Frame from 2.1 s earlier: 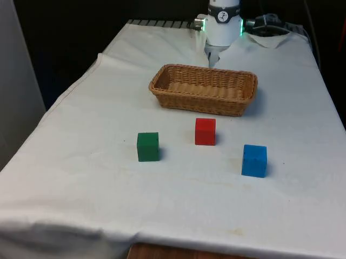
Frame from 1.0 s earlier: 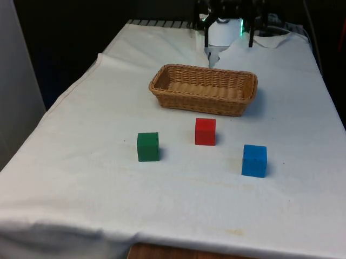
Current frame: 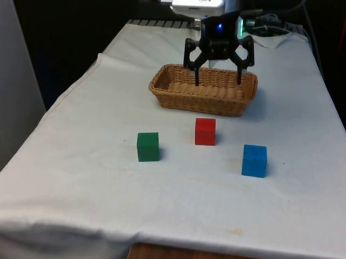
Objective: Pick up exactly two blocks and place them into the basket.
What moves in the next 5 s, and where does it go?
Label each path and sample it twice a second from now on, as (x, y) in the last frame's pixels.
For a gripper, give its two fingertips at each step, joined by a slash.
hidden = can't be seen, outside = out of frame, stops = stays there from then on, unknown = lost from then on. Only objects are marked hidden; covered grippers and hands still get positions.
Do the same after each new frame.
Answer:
red cube: (205, 132) (205, 132) (205, 132) (205, 132) (205, 132) (205, 132) (205, 132) (208, 125) (210, 105) (210, 84) (205, 72)
black two-finger gripper: (197, 85)/(239, 84) (194, 98)/(235, 94) (191, 109)/(232, 106) (189, 119)/(228, 118) (188, 127)/(225, 127) (191, 132)/(222, 132) (193, 135)/(219, 135) (196, 129)/(219, 129) (199, 109)/(222, 109) (198, 89)/(222, 88) (194, 77)/(218, 76)

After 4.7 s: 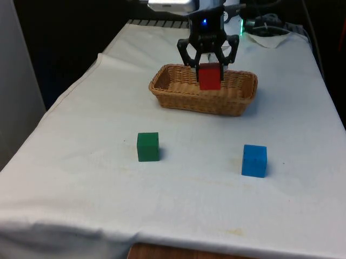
red cube: (209, 76) (202, 69) (195, 62) (190, 64) (188, 73) (186, 77) (186, 78) (188, 82) stops
black two-finger gripper: (198, 81)/(222, 80) (191, 73)/(215, 72) (185, 65)/(207, 64) (180, 67)/(201, 67) (178, 76)/(197, 77) (176, 80)/(196, 81) (176, 81)/(196, 82) (171, 82)/(200, 84) (175, 77)/(206, 78) (186, 66)/(219, 67) (200, 58)/(237, 58)

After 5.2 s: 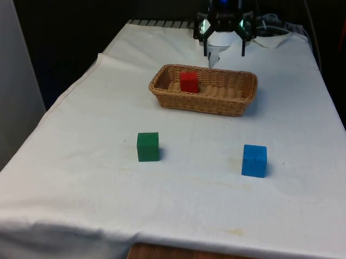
blue cube: (255, 161) (255, 161) (255, 161) (255, 161) (255, 161) (255, 161) (255, 158) (257, 150) (259, 139) (261, 114) (258, 93)
black two-finger gripper: (205, 56)/(243, 56) (217, 64)/(258, 65) (227, 78)/(269, 79) (233, 106)/(276, 108) (236, 134)/(281, 136) (235, 154)/(280, 156) (235, 159)/(276, 161) (240, 154)/(274, 155) (245, 145)/(273, 145) (247, 120)/(275, 119) (245, 99)/(271, 97)

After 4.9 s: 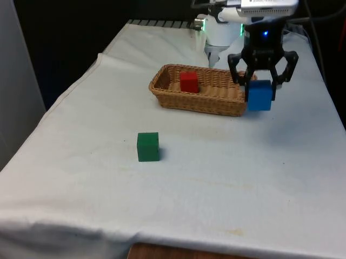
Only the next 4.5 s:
blue cube: (260, 96) (252, 83) (245, 73) (236, 71) (224, 76) (216, 85) (216, 88) stops
black two-finger gripper: (247, 101)/(273, 100) (239, 89)/(265, 87) (233, 79)/(256, 78) (225, 76)/(247, 75) (214, 80)/(235, 80) (204, 86)/(229, 87) (200, 84)/(233, 85) (202, 77)/(237, 78) (203, 65)/(240, 65) (204, 54)/(243, 55)

